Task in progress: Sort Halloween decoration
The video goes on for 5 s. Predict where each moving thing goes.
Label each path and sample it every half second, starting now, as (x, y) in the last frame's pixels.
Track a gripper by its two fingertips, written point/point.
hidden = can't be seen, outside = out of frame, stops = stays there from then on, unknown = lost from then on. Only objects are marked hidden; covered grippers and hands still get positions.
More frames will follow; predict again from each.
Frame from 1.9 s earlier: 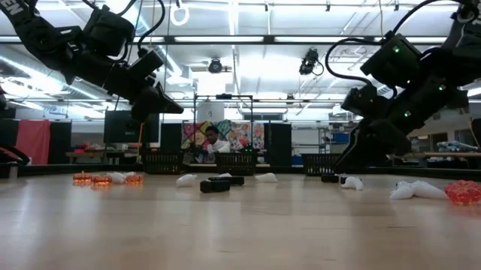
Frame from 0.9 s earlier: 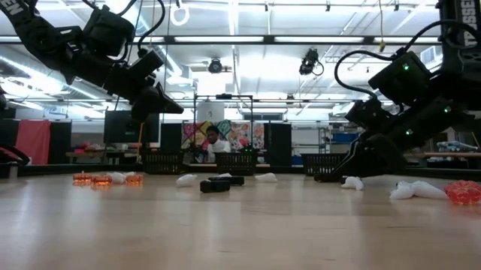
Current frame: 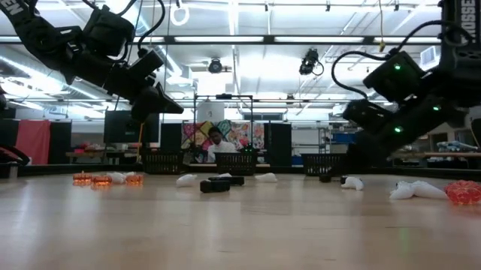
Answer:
robot's left gripper: (183, 112)/(183, 112) (182, 112)/(182, 112) (182, 113)/(182, 113) (182, 113)/(182, 113) (182, 113)/(182, 113) (182, 115)/(182, 115) (181, 118)/(181, 118) (180, 119)/(180, 119) stops
robot's right gripper: (327, 174)/(328, 174) (305, 139)/(307, 138) (313, 148)/(319, 146) (293, 119)/(298, 121) (265, 143)/(269, 144) (246, 163)/(252, 165) (248, 182)/(252, 182) (254, 181)/(255, 181) (275, 139)/(276, 138) (306, 139)/(308, 138) (306, 147)/(310, 146)

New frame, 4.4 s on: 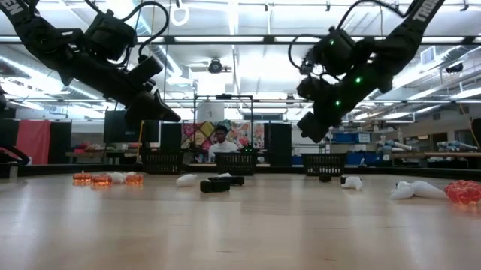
translucent orange pumpkin: (464, 192) (464, 192) (464, 192) (464, 192) (464, 192) (464, 192) (465, 192) (470, 190) (469, 190) (428, 166) (386, 133)
robot's left gripper: (179, 121)/(179, 121) (179, 122)/(179, 122) (178, 123)/(178, 123) (183, 118)/(183, 118) (191, 99)/(191, 99) (192, 97)/(192, 97) (193, 94)/(193, 94) (194, 92)/(194, 92) (194, 91)/(194, 91) (193, 93)/(193, 93) (176, 129)/(176, 129)
robot's right gripper: (303, 136)/(305, 134) (307, 147)/(310, 146) (282, 109)/(286, 110) (290, 133)/(290, 143) (345, 149)/(345, 151) (407, 126)/(394, 136) (475, 184)/(445, 178) outside/(459, 192) outside/(467, 194) (439, 182)/(432, 177) (340, 134)/(337, 130)

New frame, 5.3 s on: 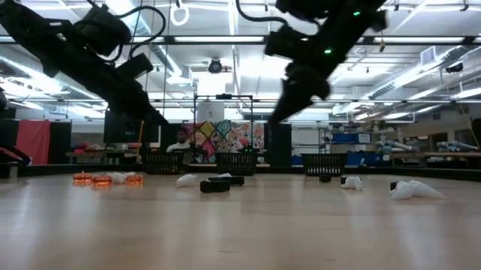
small black decoration: (218, 181) (218, 181) (218, 181) (218, 181) (218, 181) (218, 181) (218, 181) (213, 181) (208, 181) stops
robot's left gripper: (166, 125)/(166, 125) (160, 123)/(160, 123) (149, 117)/(149, 117) (134, 118)/(134, 118) (133, 119)/(133, 119) (133, 122)/(133, 122) (136, 121)/(136, 121) stops
robot's right gripper: (271, 123)/(271, 121) (206, 104)/(210, 105) (167, 105)/(172, 106) (161, 133)/(168, 134) (159, 120)/(169, 123) (203, 118)/(207, 118) (222, 153)/(227, 154) (230, 166)/(236, 167) (227, 199)/(234, 196) (238, 182)/(239, 182) (233, 136)/(235, 136)

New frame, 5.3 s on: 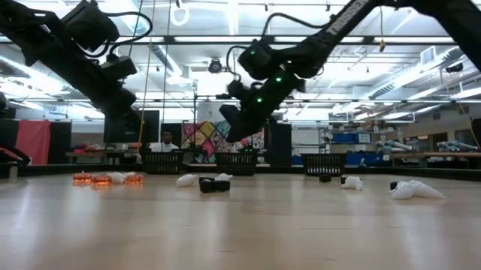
small black decoration: (215, 186) (215, 186) (215, 186) (215, 186) (215, 186) (215, 186) (213, 186) (207, 186) (239, 149) (247, 131) hidden
robot's right gripper: (228, 140)/(231, 139) (224, 138)/(231, 138) (206, 130)/(211, 132) (198, 130)/(203, 132) (219, 144)/(217, 145) (202, 163)/(199, 164) (198, 198)/(196, 195) (202, 198)/(202, 197) (242, 154)/(242, 154) (243, 132)/(244, 132) (232, 141)/(234, 141)

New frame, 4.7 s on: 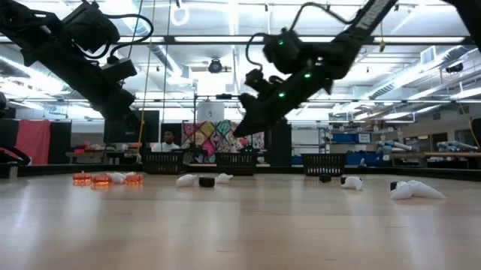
white ghost figure: (223, 178) (223, 178) (223, 178) (223, 178) hidden hidden hidden (246, 178) hidden hidden hidden
robot's right gripper: (235, 134)/(236, 134) (227, 143)/(231, 144) (216, 126)/(223, 128) (210, 146)/(217, 146) (205, 180)/(217, 179) (212, 191)/(219, 191) (217, 186)/(219, 186) (234, 177)/(235, 176) (239, 158)/(241, 159) (242, 141)/(244, 143) (276, 134)/(278, 135)

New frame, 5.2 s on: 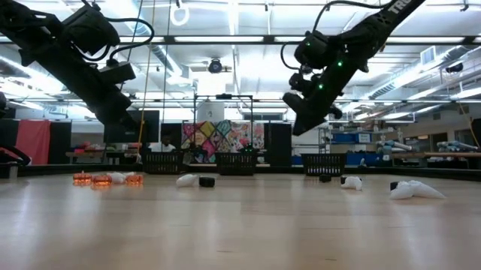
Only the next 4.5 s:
small black decoration: (325, 178) (325, 178) (325, 178) (325, 178) (325, 178) (326, 179) (318, 176) (275, 162) hidden hidden
robot's right gripper: (294, 134)/(297, 134) (311, 142)/(314, 141) (302, 133)/(307, 132) (306, 146)/(313, 148) (319, 165)/(322, 164) (314, 184)/(315, 182) (307, 177)/(308, 176) (246, 147)/(246, 148) (223, 104)/(223, 105) (224, 127)/(226, 128)

